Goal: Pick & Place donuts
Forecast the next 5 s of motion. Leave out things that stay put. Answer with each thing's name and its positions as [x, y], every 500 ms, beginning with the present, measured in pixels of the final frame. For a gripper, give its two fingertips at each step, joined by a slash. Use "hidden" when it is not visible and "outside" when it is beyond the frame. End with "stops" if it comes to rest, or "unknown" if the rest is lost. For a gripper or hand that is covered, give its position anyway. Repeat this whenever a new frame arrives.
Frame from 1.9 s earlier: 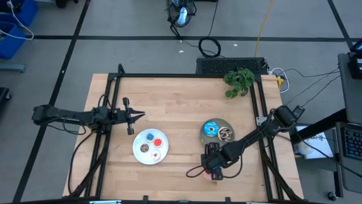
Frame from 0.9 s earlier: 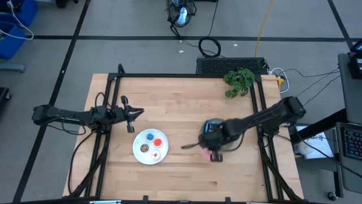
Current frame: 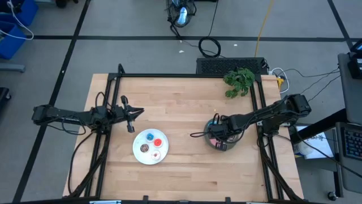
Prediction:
robot's left gripper: [145, 109]/[145, 110] [144, 109]/[145, 110] [145, 110]/[145, 112] [144, 110]/[145, 111] [141, 103]/[141, 103] [131, 104]/[131, 104] [138, 116]/[138, 116] [141, 117]/[141, 117] stops
robot's right gripper: [216, 137]/[217, 135] [218, 138]/[220, 132] [221, 138]/[222, 131] [220, 133]/[222, 124] [229, 123]/[229, 123] [232, 123]/[232, 123] [231, 122]/[231, 122] [229, 126]/[229, 126] stops

